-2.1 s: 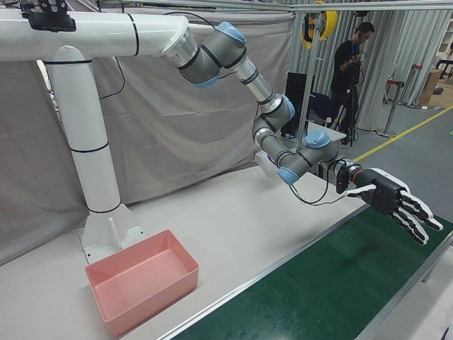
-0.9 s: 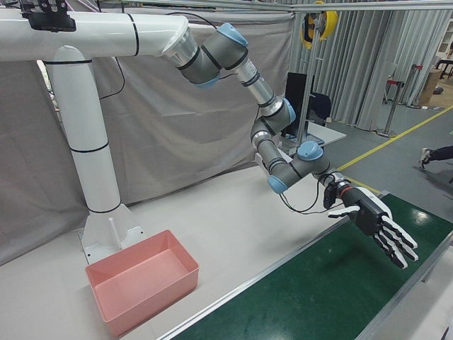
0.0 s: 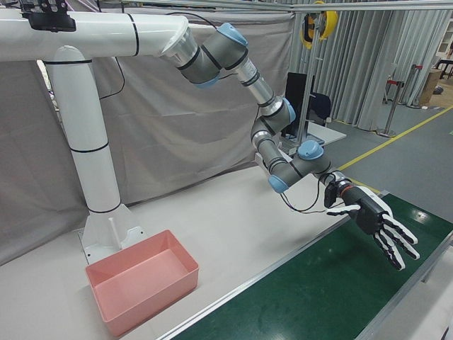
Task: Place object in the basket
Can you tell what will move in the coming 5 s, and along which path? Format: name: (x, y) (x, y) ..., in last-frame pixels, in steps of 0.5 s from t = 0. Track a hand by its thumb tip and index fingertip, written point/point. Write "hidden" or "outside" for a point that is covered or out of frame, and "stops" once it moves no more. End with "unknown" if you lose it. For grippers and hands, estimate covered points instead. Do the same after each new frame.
five-fingered robot hand: (327, 212)/(401, 269) (329, 210)/(399, 268) (331, 209)/(399, 267) (334, 213)/(402, 264) (335, 213)/(403, 263) (334, 212)/(404, 263) (334, 211)/(404, 263) (335, 209)/(406, 261) (337, 207)/(408, 258) (338, 205)/(409, 256) (338, 204)/(410, 255)

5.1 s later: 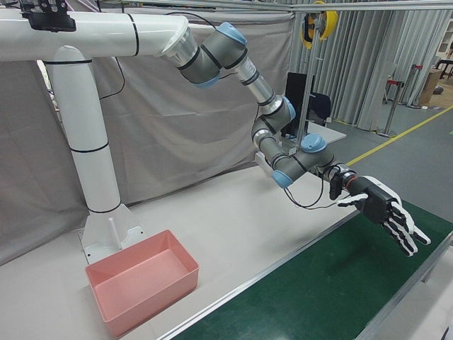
yellow banana bunch: hidden hidden hidden (196, 334) (208, 332) (220, 330) (231, 328) (242, 326) (252, 324) (262, 322) (270, 319)
five-fingered robot hand: (338, 204)/(411, 255) (337, 204)/(410, 255) (336, 203)/(409, 255) (335, 203)/(408, 254) (335, 203)/(408, 255) (335, 204)/(408, 255) (335, 204)/(408, 255) (335, 204)/(409, 255) (335, 205)/(409, 256) (335, 209)/(411, 259) (332, 213)/(415, 260)

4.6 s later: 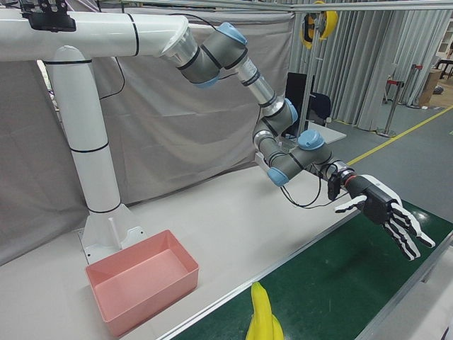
yellow banana bunch: (264, 321) (272, 319) (281, 317) (289, 315) (296, 313) (304, 311) (311, 310) (317, 309) (322, 308) (327, 307) (322, 301)
five-fingered robot hand: (335, 210)/(411, 259) (331, 214)/(416, 260) (323, 220)/(415, 265) (302, 232)/(394, 277) (289, 249)/(371, 287) (275, 266)/(348, 297) (277, 278)/(339, 308) (282, 289)/(330, 317) (292, 293)/(324, 316) (303, 297)/(317, 315) (305, 290)/(311, 304)

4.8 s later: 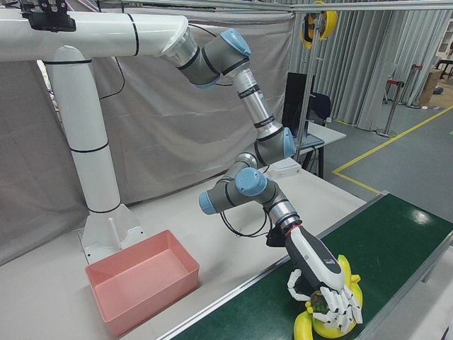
yellow banana bunch: (329, 306) (314, 296) (287, 277) (248, 248) (210, 248) (171, 248) (150, 250) (147, 252) (144, 256) (141, 261) (139, 267)
five-fingered robot hand: (308, 299)/(314, 315) (302, 281)/(308, 293) (281, 254)/(285, 263) (246, 218)/(248, 227) (206, 222)/(204, 235) (166, 226)/(159, 243) (140, 228)/(133, 248) (128, 229)/(126, 249) (119, 228)/(119, 251) (122, 219)/(118, 255) (124, 209)/(117, 259)

